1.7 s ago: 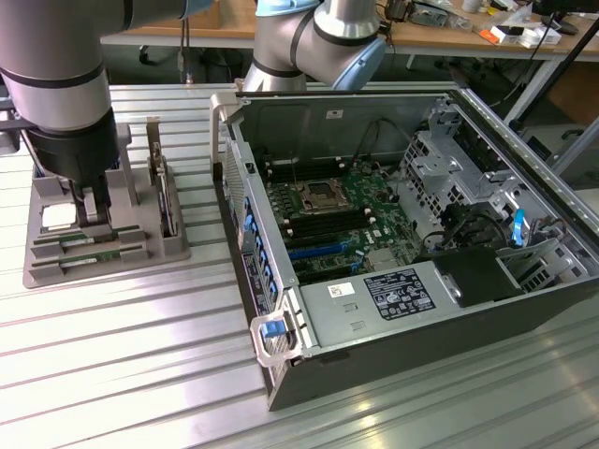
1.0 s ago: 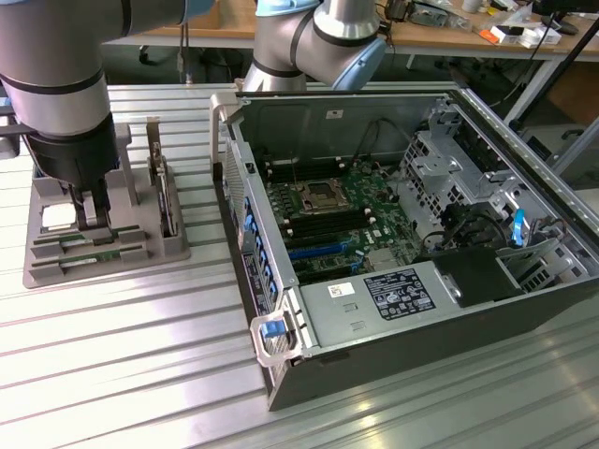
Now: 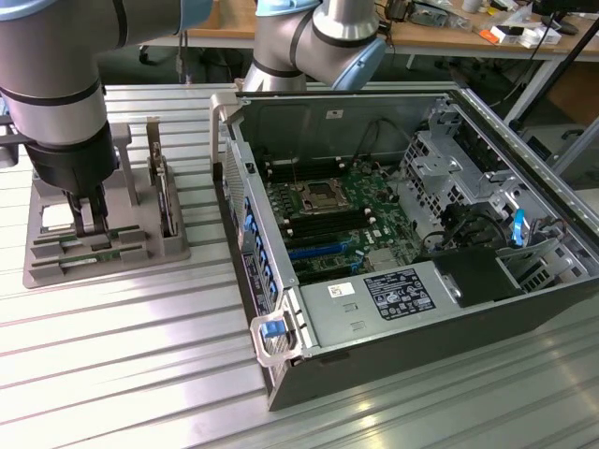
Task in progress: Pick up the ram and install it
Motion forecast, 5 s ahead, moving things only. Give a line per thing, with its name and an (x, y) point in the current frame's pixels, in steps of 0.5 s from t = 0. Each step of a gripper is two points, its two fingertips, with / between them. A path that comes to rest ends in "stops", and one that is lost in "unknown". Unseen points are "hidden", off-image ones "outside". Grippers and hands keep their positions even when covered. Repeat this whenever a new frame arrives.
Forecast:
gripper: (99, 230)/(101, 246) (97, 232)/(100, 248) (96, 234)/(99, 250) (95, 236)/(97, 252) (93, 237)/(95, 253) (92, 239)/(94, 255) (90, 241)/(93, 257) (91, 243)/(93, 259) (94, 246)/(96, 262) stops

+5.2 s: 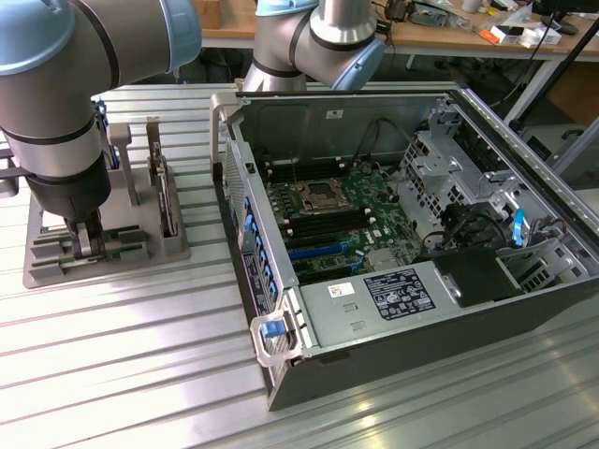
green RAM stick: (89, 258) (89, 258) (89, 258) (88, 257) (86, 254) (85, 251) (83, 247) (80, 243) (78, 239) (77, 236) (75, 233)
gripper: (96, 252)/(97, 260) (97, 255)/(97, 257) (97, 255)/(97, 257) (96, 253)/(96, 255) (94, 250)/(95, 252) (93, 246)/(93, 247) (91, 241)/(91, 243) (89, 237)/(89, 239) (87, 233)/(87, 235) (86, 230)/(86, 232) (84, 227)/(85, 229)

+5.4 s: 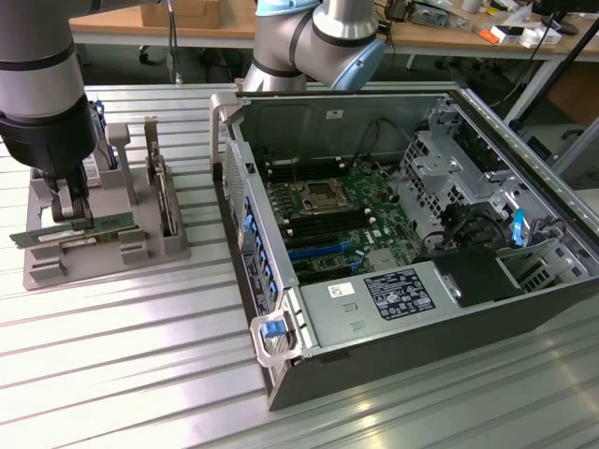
green RAM stick: (73, 230) (71, 226) (69, 222) (68, 218) (66, 215) (65, 212) (64, 210) (63, 208) (62, 206) (61, 203) (60, 200)
gripper: (83, 224)/(83, 226) (82, 221)/(82, 223) (80, 216)/(80, 218) (79, 214)/(79, 215) (77, 210)/(77, 211) (76, 208)/(76, 210) (75, 205)/(75, 206) (74, 202)/(74, 203) (73, 199)/(73, 201) (72, 197)/(72, 198) (71, 194)/(71, 196)

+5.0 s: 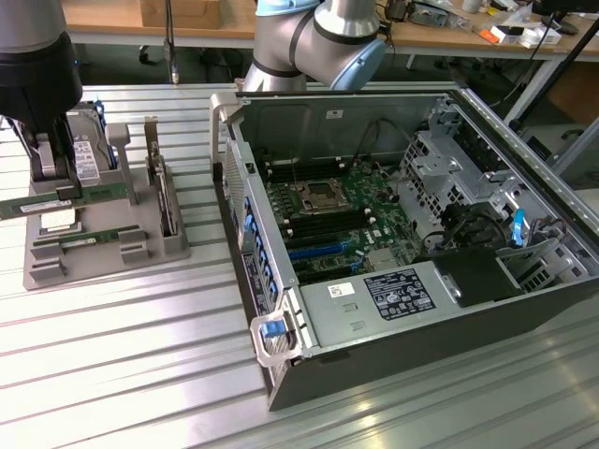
green RAM stick: (60, 200) (58, 197) (57, 194) (56, 189) (55, 184) (53, 181) (51, 176) (50, 169) (49, 160) stops
gripper: (71, 194)/(71, 196) (70, 191)/(70, 193) (68, 188)/(68, 189) (67, 184)/(67, 186) (65, 179)/(65, 181) (63, 176)/(64, 177) (62, 171)/(62, 173) (61, 162)/(62, 164) (61, 155)/(61, 156) (60, 156)/(60, 158) (61, 161)/(61, 162)

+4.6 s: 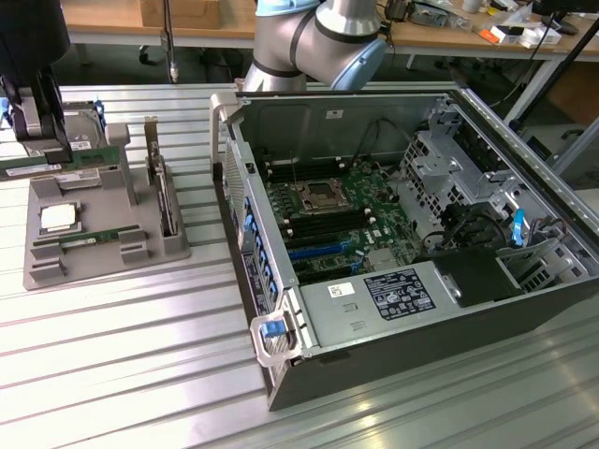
green RAM stick: (48, 163) (48, 164) (47, 163) (47, 160) (45, 158) (44, 156) (42, 153) (41, 149) (40, 145) (39, 140) (37, 137)
gripper: (60, 158)/(60, 160) (61, 161)/(61, 162) (61, 159)/(61, 161) (60, 156)/(60, 157) (59, 153)/(59, 155) (59, 150)/(59, 152) (58, 147)/(58, 149) (56, 143)/(56, 145) (55, 140)/(55, 142) (54, 135)/(54, 137) (52, 131)/(52, 133)

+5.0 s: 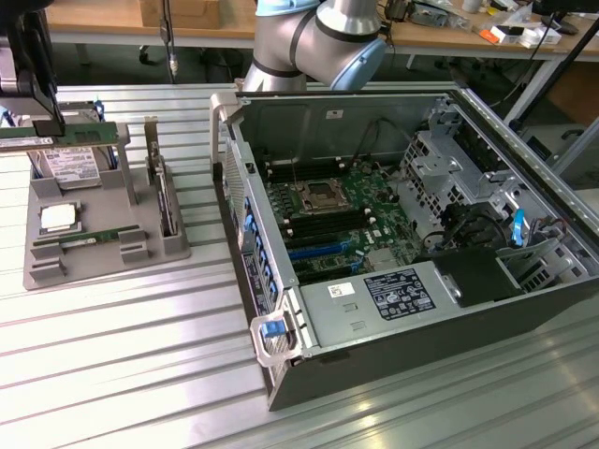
green RAM stick: (37, 137) (40, 137) (50, 136) (65, 136) (84, 135) (100, 134) (116, 133) (131, 133) (143, 132) (154, 131) (164, 131)
gripper: (52, 131)/(52, 133) (53, 131)/(53, 133) (69, 130)/(69, 132) (82, 130)/(82, 132) (98, 129)/(98, 131) (112, 128)/(112, 130) (127, 127)/(128, 129) (144, 127)/(144, 128) (157, 126)/(157, 128) (166, 125)/(166, 127) (176, 125)/(176, 127)

